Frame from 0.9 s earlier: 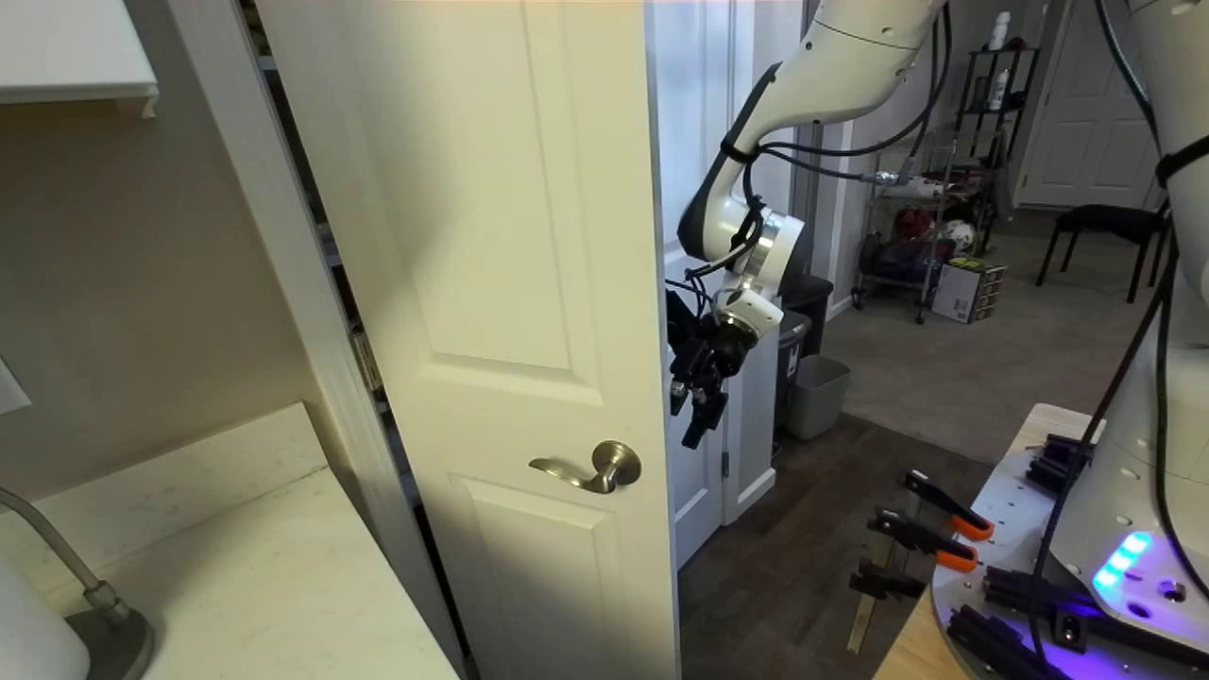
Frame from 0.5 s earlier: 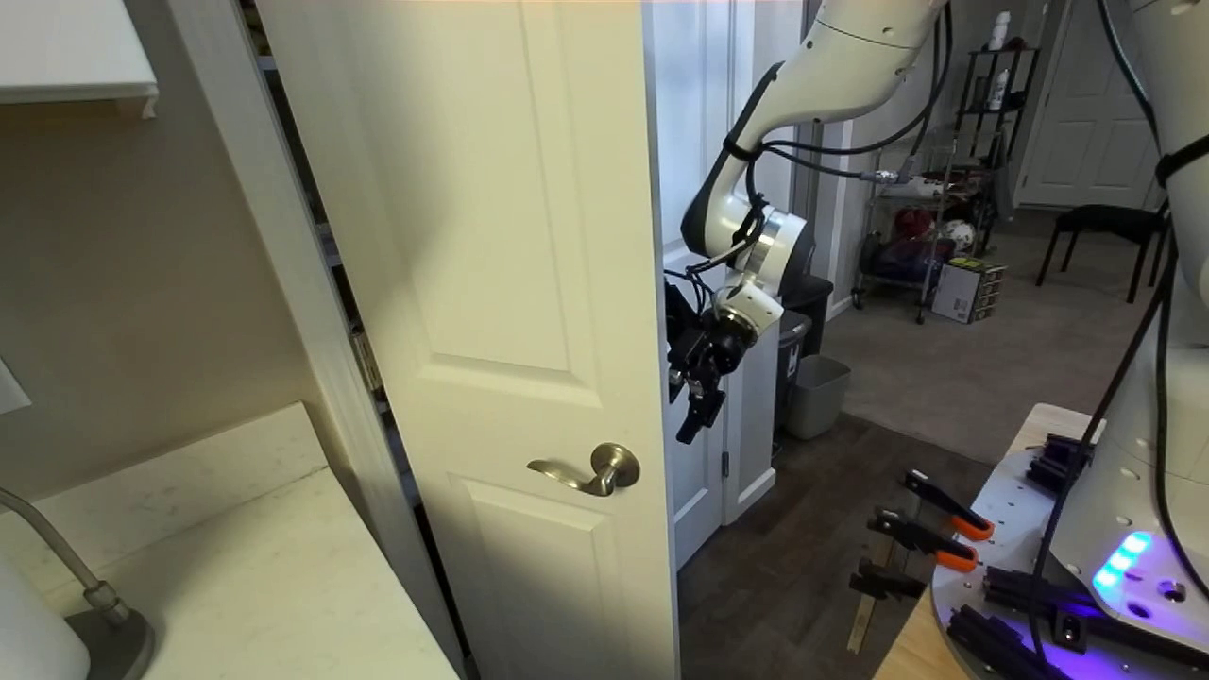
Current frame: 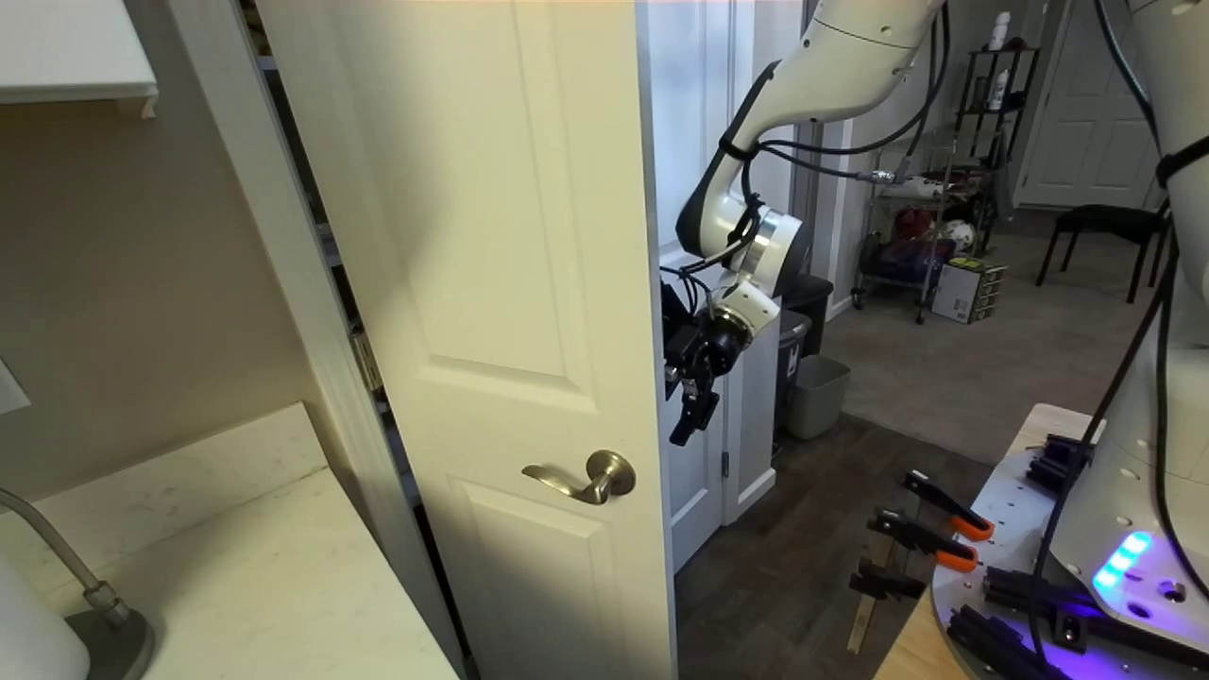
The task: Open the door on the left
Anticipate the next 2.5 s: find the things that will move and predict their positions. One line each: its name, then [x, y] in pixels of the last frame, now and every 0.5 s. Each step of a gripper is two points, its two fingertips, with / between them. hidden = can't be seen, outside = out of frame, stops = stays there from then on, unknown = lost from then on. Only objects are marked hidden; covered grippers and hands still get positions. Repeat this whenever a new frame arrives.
gripper: [662, 402]/[678, 443] [656, 418]/[672, 459] [613, 421]/[629, 464] [563, 401]/[588, 443] [626, 389]/[656, 424] [677, 368]/[706, 405]

